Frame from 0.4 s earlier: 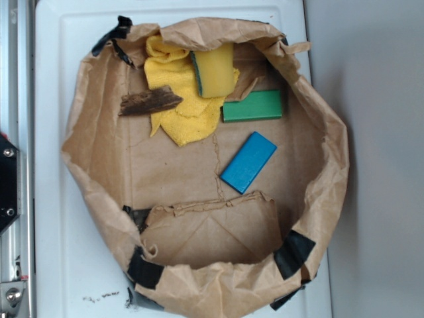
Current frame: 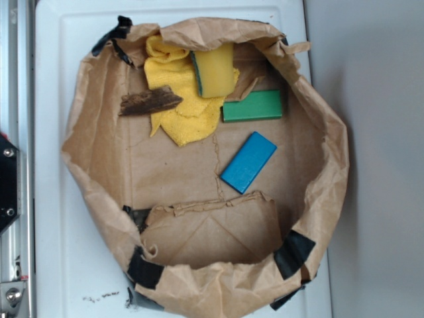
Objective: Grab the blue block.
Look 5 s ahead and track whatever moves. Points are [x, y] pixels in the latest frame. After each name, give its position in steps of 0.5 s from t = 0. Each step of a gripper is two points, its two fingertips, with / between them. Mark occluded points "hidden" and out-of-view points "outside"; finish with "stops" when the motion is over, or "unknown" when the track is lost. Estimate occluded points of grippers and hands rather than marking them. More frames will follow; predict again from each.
black robot gripper: outside outside [76, 172]/[43, 222] [167, 157]/[132, 205] [248, 146]/[209, 192] [232, 149]/[189, 195] [239, 147]/[197, 193] [256, 140]/[218, 186] [275, 131]/[237, 176] [266, 139]/[233, 183] [232, 149]/[199, 192]

